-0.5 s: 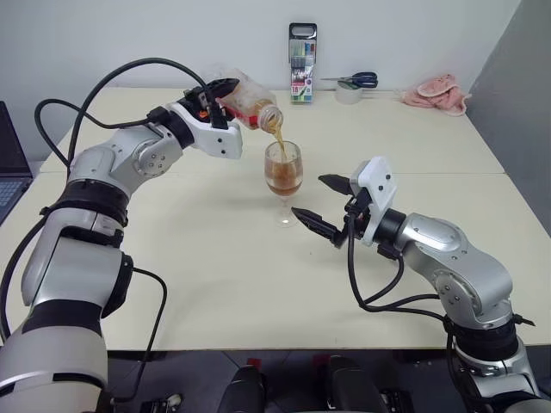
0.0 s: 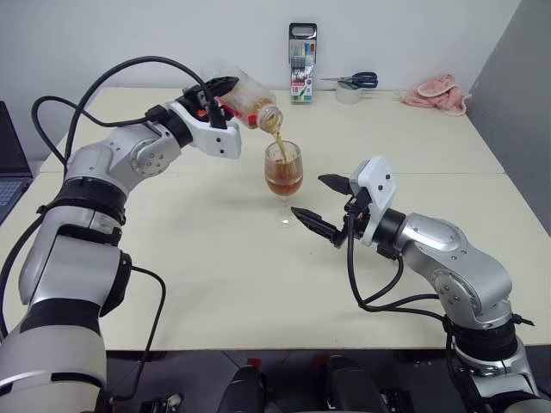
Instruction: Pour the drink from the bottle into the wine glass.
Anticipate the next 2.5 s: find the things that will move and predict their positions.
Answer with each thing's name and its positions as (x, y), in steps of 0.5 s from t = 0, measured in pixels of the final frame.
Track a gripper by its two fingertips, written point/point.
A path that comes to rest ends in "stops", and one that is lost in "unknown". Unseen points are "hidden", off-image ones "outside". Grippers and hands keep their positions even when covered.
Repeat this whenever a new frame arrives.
clear plastic bottle with red label: (241, 95) (217, 107) (193, 118) (169, 167) (166, 177) (164, 188)
left gripper: (238, 79)/(234, 114) (208, 100)/(218, 122) (177, 120)/(202, 129) (151, 170)/(184, 172) (153, 184)/(186, 186) (154, 197)/(189, 201)
right gripper: (318, 177)/(291, 207) (308, 179)/(284, 214) (299, 180)/(278, 220) (286, 174)/(266, 216) (288, 181)/(267, 223) (289, 188)/(269, 229)

